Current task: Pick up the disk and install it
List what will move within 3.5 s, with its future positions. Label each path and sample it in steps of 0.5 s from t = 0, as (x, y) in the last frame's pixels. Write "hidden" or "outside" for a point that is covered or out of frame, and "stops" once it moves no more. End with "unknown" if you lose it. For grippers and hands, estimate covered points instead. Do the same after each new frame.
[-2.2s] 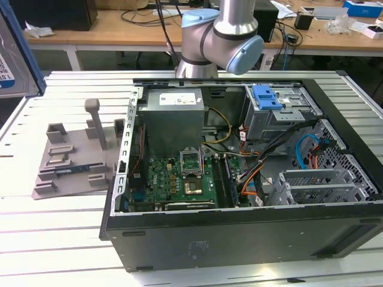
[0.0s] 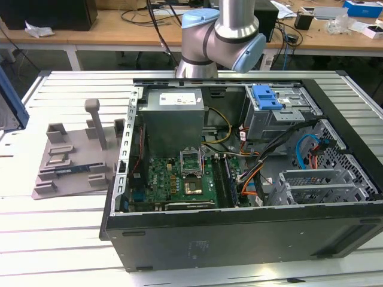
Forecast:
hard disk in blue caddy: (8, 106) (7, 124) (5, 138) (3, 151) (1, 164) (12, 145) (23, 126) (31, 111)

